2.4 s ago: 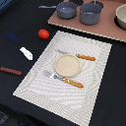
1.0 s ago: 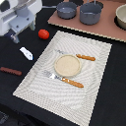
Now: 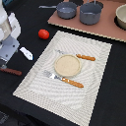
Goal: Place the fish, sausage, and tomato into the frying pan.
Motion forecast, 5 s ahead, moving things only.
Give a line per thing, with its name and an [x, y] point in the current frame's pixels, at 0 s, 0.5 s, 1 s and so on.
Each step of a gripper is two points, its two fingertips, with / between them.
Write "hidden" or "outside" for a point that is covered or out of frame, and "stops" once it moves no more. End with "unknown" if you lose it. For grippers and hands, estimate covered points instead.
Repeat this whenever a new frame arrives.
brown sausage: [11, 71] [11, 71] [11, 71] [11, 71] [11, 71] [16, 66] [25, 52] [40, 27] [52, 12] [59, 2] hidden
gripper: [3, 63]/[14, 49] [4, 69]/[14, 55] [6, 72]/[15, 59] [6, 74]/[16, 61] [8, 72]/[12, 66] [10, 70]/[12, 67] [21, 53]/[23, 51] [36, 25]/[38, 23] [51, 7]/[52, 5] outside outside

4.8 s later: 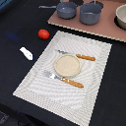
brown sausage: hidden hidden [66, 2] [67, 9] [67, 11] stops
gripper: outside outside [66, 2]/[66, 1] [67, 1]/outside outside [61, 9]/outside [53, 19]/[57, 9] [42, 29]/[50, 19] [30, 41]/[42, 31] [23, 50]/[37, 41] [23, 53]/[38, 45]

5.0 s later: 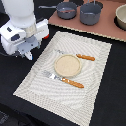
white toy fish: [27, 54] [27, 54] [28, 51] [30, 49] [35, 39] [47, 17] [54, 4] hidden [67, 3] [65, 8] [65, 10]
gripper: [23, 53]/[38, 45] [20, 54]/[34, 47] [22, 53]/[32, 48] [25, 51]/[29, 50] [30, 39]/[35, 37] [42, 16]/[46, 13] outside outside [65, 3]/[66, 0] [64, 3]/[66, 1] [62, 3]/outside

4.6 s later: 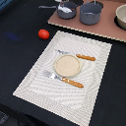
red tomato: [44, 34] [44, 34] [44, 34] [44, 34] [44, 34] [44, 34] [44, 34] [44, 34] [45, 34] [47, 31] [53, 16]
gripper: [64, 3]/outside [61, 3]/outside [55, 2]/outside [48, 14]/[57, 5] [47, 23]/[56, 15] [46, 29]/[55, 21] [44, 33]/[53, 25] [42, 36]/[51, 28] [40, 38]/[48, 31] [43, 36]/[49, 31] [47, 23]/[52, 18]

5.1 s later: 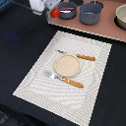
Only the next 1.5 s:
red tomato: [54, 12] hidden hidden [71, 2]
gripper: [49, 19]/[54, 14] outside [69, 0]/outside [68, 5]/outside

